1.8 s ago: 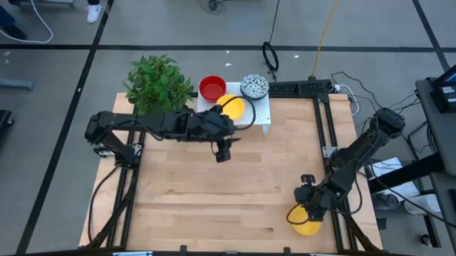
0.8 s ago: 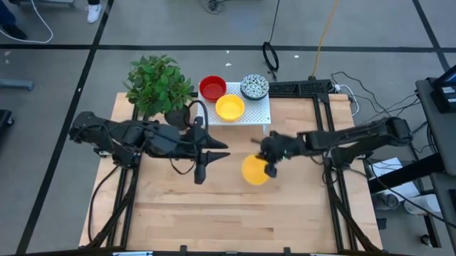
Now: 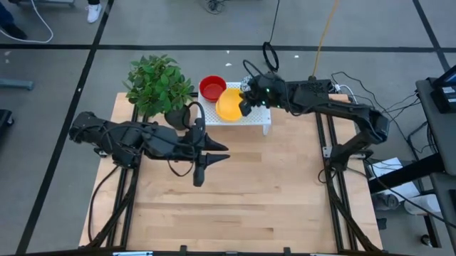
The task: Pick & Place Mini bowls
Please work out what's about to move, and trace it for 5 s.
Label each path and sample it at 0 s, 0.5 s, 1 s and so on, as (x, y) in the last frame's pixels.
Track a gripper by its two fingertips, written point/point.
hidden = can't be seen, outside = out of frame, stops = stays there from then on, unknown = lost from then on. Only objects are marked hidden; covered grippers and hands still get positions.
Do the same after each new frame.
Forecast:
robot's left gripper: (229, 149)/(229, 155) (229, 148)/(229, 154) (228, 145)/(229, 151) (228, 143)/(229, 150) (226, 143)/(227, 149) (198, 134)/(198, 141) (176, 127)/(176, 132) (160, 120)/(161, 125) (168, 140)/(169, 144) (186, 169)/(184, 174) (172, 138)/(171, 142)
robot's right gripper: (239, 96)/(239, 96) (242, 91)/(242, 91) (242, 95)/(242, 95) (241, 94)/(242, 93) (237, 93)/(243, 88) (256, 105)/(260, 97) (278, 125)/(280, 117) (281, 137)/(282, 129) (281, 141)/(281, 135) stops

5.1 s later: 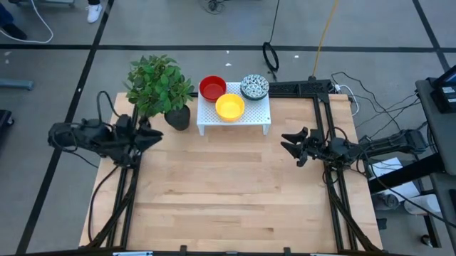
robot's left gripper: (166, 135)/(164, 139) (175, 142)/(174, 145) (179, 142)/(179, 145) stops

